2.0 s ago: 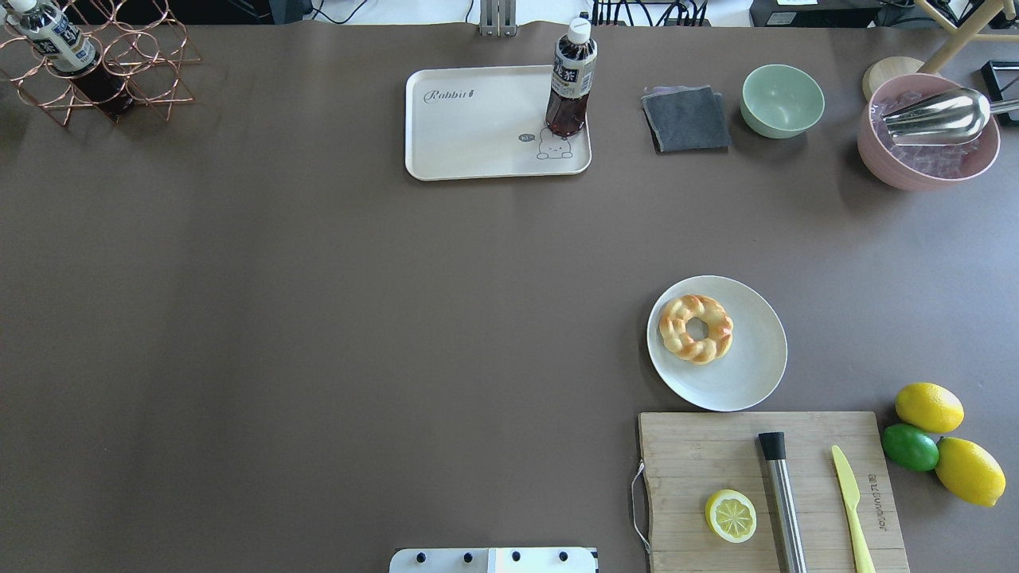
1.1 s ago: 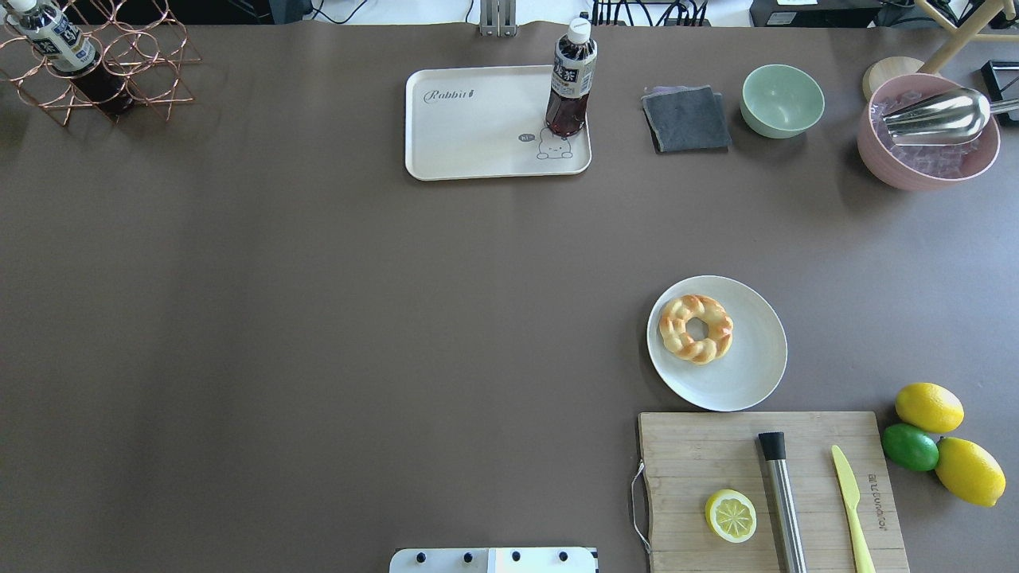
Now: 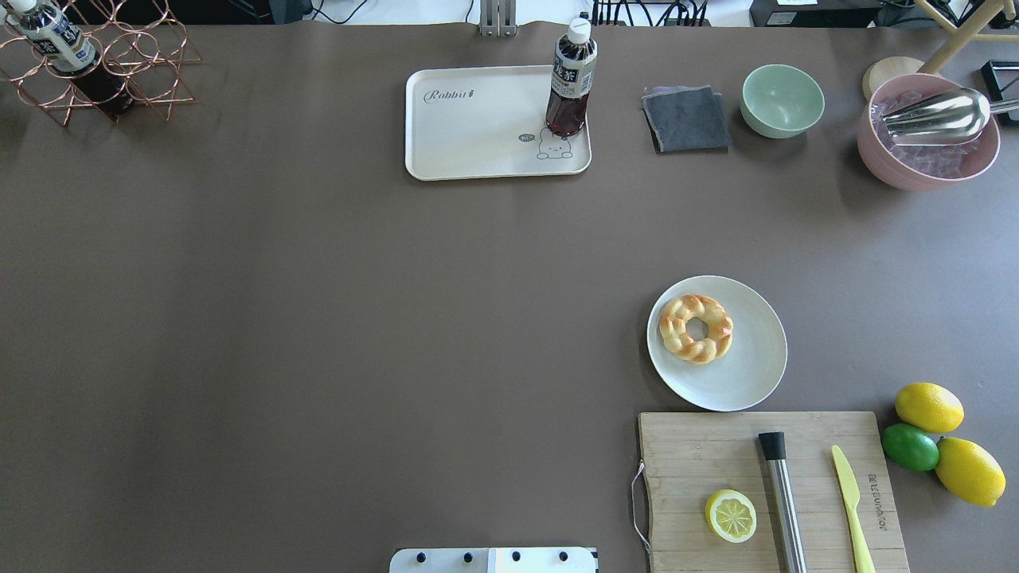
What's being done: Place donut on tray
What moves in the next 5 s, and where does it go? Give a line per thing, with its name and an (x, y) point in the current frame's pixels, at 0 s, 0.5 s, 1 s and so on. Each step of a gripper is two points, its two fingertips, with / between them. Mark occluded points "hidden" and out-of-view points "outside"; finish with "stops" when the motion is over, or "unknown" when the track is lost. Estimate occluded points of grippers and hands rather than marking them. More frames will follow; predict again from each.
white round plate: (716, 344) (716, 344) (716, 344) (716, 344) (716, 344) (716, 344) (716, 344) (713, 344) (708, 344) (664, 329) (550, 298)
golden twisted donut: (696, 329) (696, 329) (696, 329) (696, 329) (696, 329) (696, 329) (696, 329) (693, 329) (687, 329) (644, 315) (538, 283)
robot's right gripper: outside outside outside (819, 255)/(873, 247) (759, 275)/(808, 275) (776, 310)/(819, 312) (758, 334)/(797, 336) (761, 342)/(790, 344) (767, 343)/(768, 343) (736, 333)/(738, 333) (630, 303)/(631, 303)

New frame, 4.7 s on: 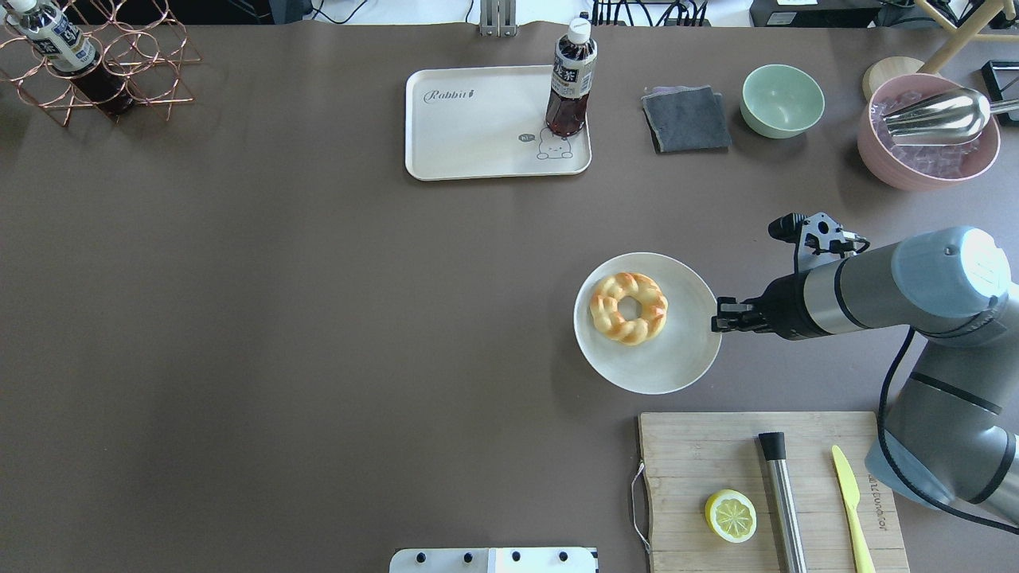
white round plate: (648, 323) (507, 287) (356, 266) (217, 247) (185, 228) (189, 225) stops
golden twisted donut: (629, 309) (499, 271) hidden hidden hidden hidden hidden hidden hidden hidden hidden
robot's left gripper: outside outside outside outside/(34, 134) (34, 174)/(84, 168) (72, 217)/(115, 211) (99, 229)/(130, 224) (127, 237)/(134, 236) (127, 239)/(130, 239) (117, 237)/(137, 234) (122, 234)/(135, 231)
robot's right gripper: (712, 324)/(713, 324) (580, 296)/(582, 296) (405, 289)/(407, 289) (283, 275)/(285, 276) (265, 258)/(267, 259) stops

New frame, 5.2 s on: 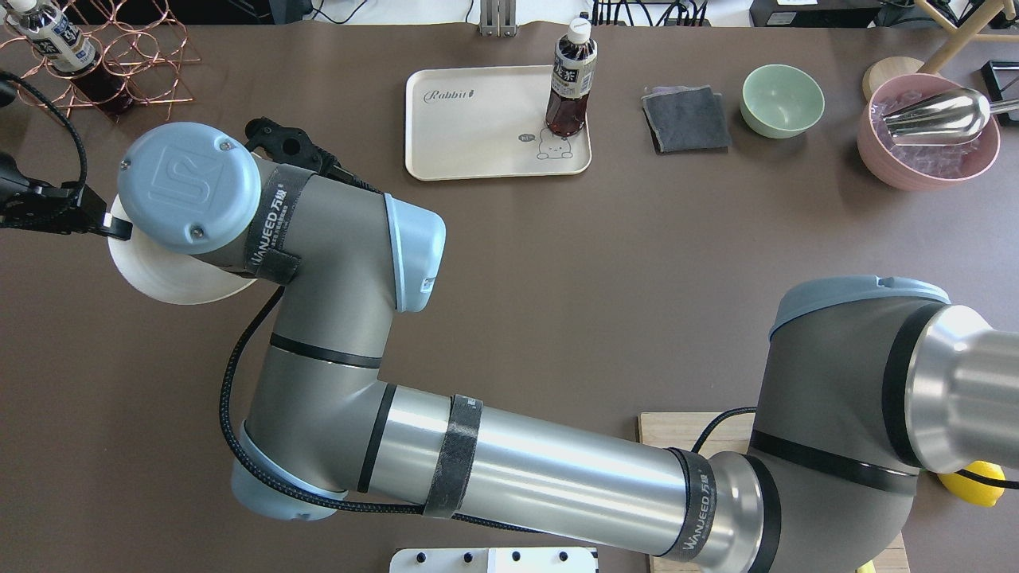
white round plate: (194, 226) (194, 227) (200, 223) (229, 184) (291, 103) (352, 78) (413, 95) (452, 105) (454, 93) (463, 104) (466, 110)
golden twisted donut: hidden hidden (206, 208) (234, 171) (289, 95) (346, 73) (407, 90) (446, 102) (446, 88) (457, 100) (462, 105)
robot's left gripper: (127, 232)/(129, 231) (126, 232)/(128, 231) (130, 229)/(132, 229) (169, 191)/(171, 190) (233, 128)/(235, 127) (311, 115)/(313, 113) (399, 146)/(400, 144) (429, 142)/(430, 140) (423, 134)/(424, 132) (419, 154)/(438, 130) (284, 164)/(324, 128)
robot's right gripper: (272, 257)/(274, 258) (266, 250)/(282, 258) (249, 231)/(317, 260) (324, 203)/(399, 227) (500, 192)/(569, 198) (665, 177)/(728, 169) (855, 171)/(913, 155) (990, 185)/outside (1017, 198)/outside outside outside

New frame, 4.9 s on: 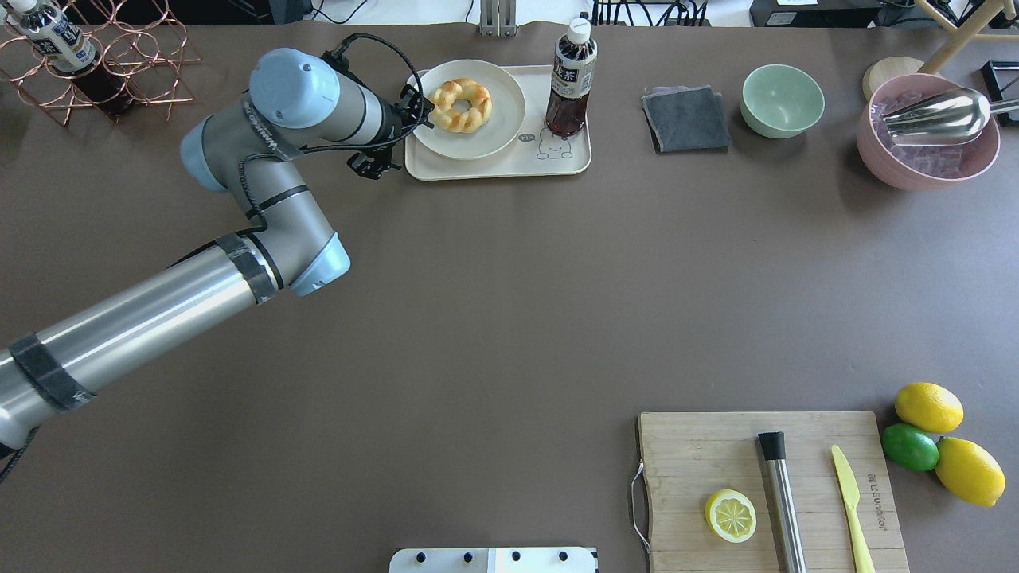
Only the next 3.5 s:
robot's left gripper: (313, 166)/(352, 127) (97, 159)/(149, 141) outside outside outside outside outside outside

